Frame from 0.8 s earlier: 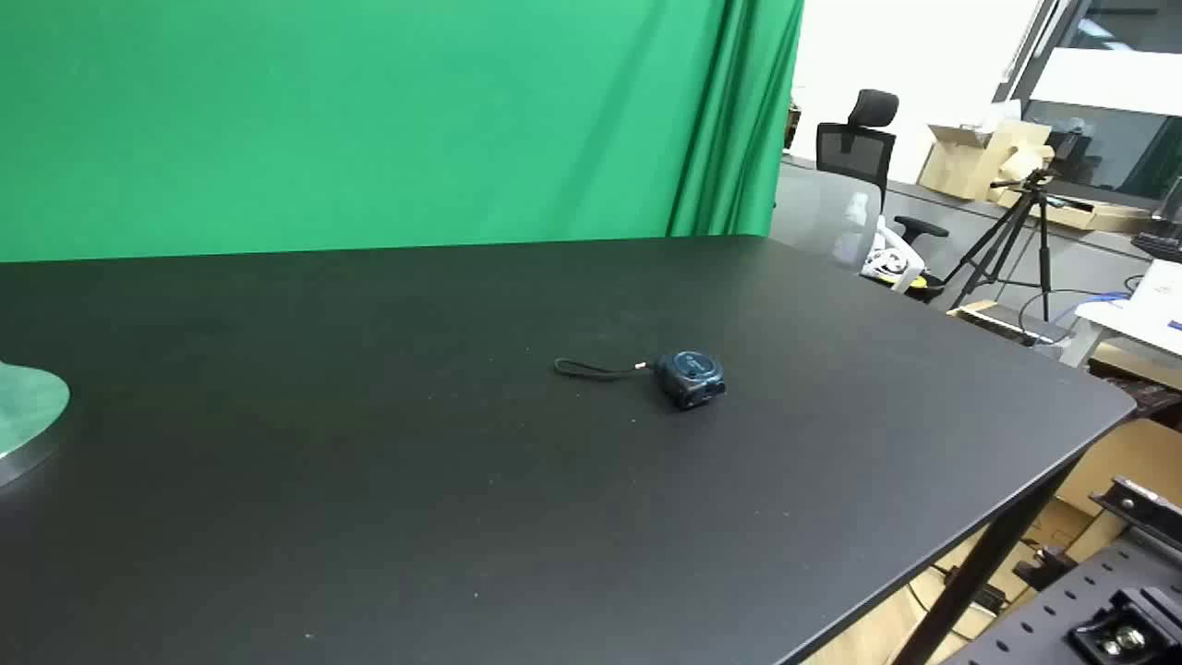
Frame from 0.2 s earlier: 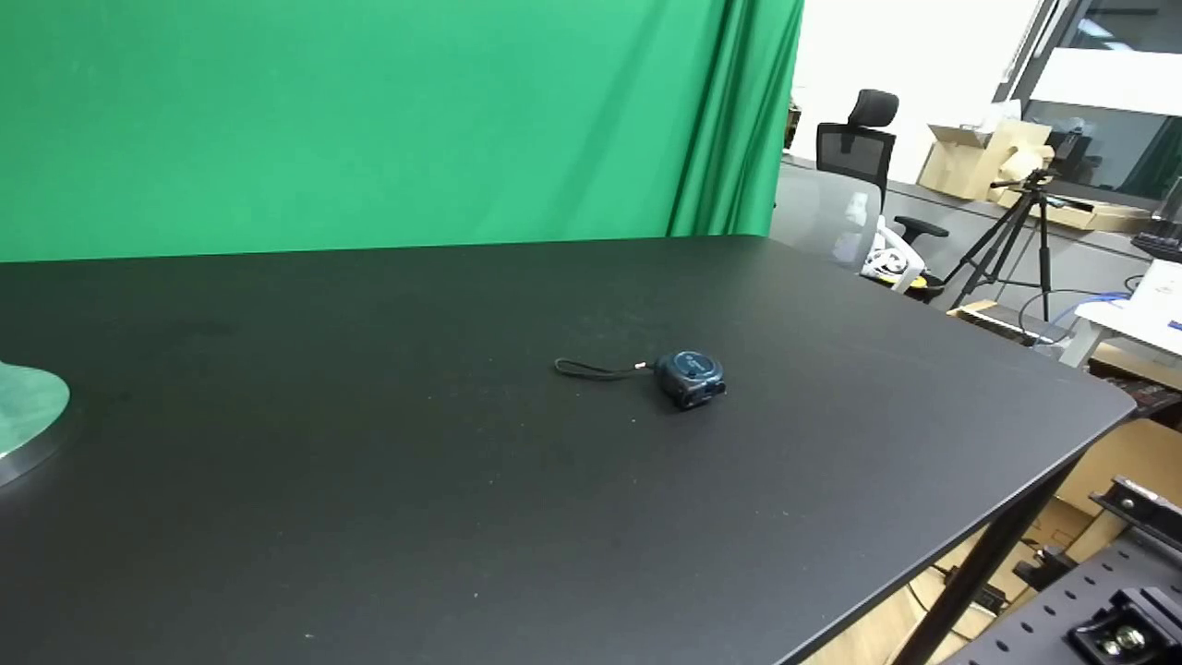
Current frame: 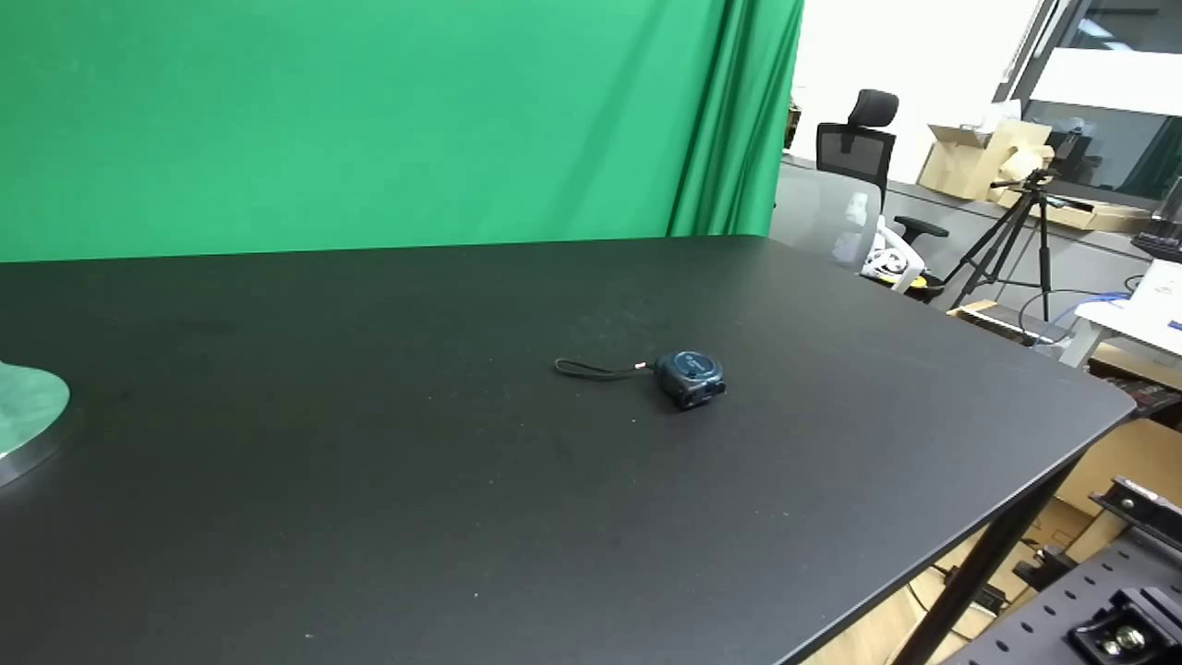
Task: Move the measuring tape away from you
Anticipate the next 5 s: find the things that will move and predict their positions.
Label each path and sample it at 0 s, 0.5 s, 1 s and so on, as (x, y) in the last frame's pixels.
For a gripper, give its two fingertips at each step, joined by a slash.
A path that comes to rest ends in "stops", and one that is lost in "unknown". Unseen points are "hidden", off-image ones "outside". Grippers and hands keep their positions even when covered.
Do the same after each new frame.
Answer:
black two-finger gripper: outside outside (837, 98)/(909, 94) (790, 161)/(858, 153) (743, 224)/(807, 211) (699, 271)/(764, 255) (690, 310)/(754, 292) (684, 350)/(747, 330) (674, 369)/(741, 347) (662, 373)/(728, 351) (664, 367)/(716, 345)

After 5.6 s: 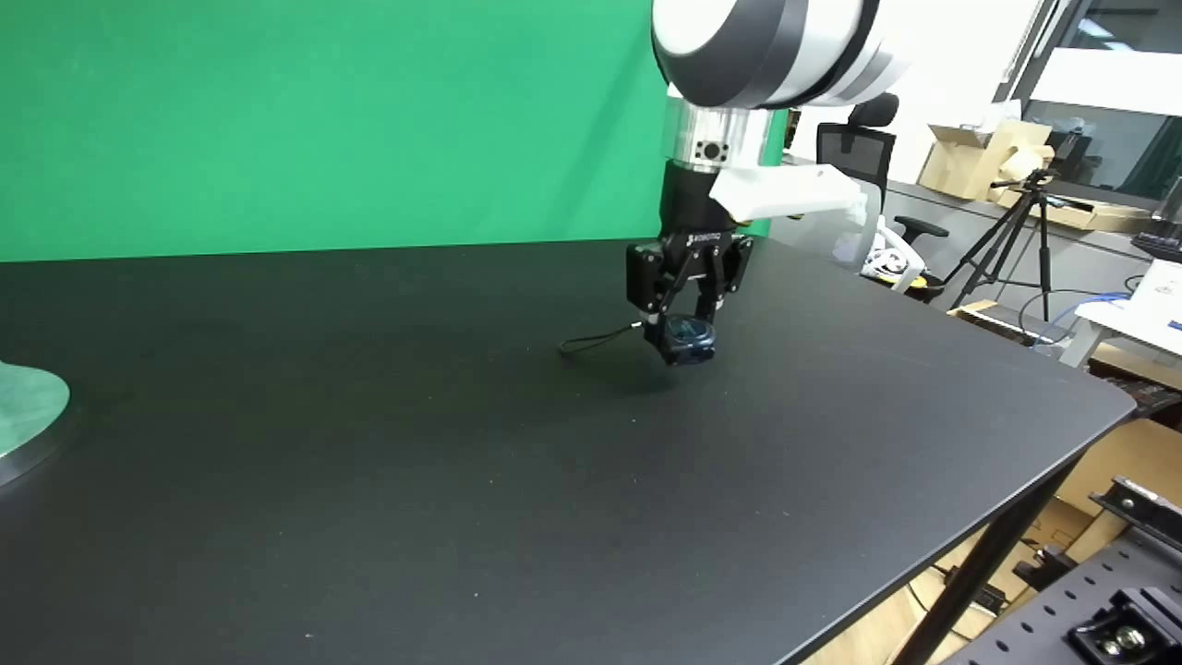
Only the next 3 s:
blue and black measuring tape: (685, 338) (671, 317) (658, 297) (665, 302) (669, 310) (659, 327) (659, 327)
black two-finger gripper: (669, 358)/(700, 336) (655, 335)/(689, 321) (641, 312)/(677, 305) (647, 318)/(681, 306) (652, 327)/(685, 310) (633, 327)/(691, 304) (624, 299)/(691, 292)

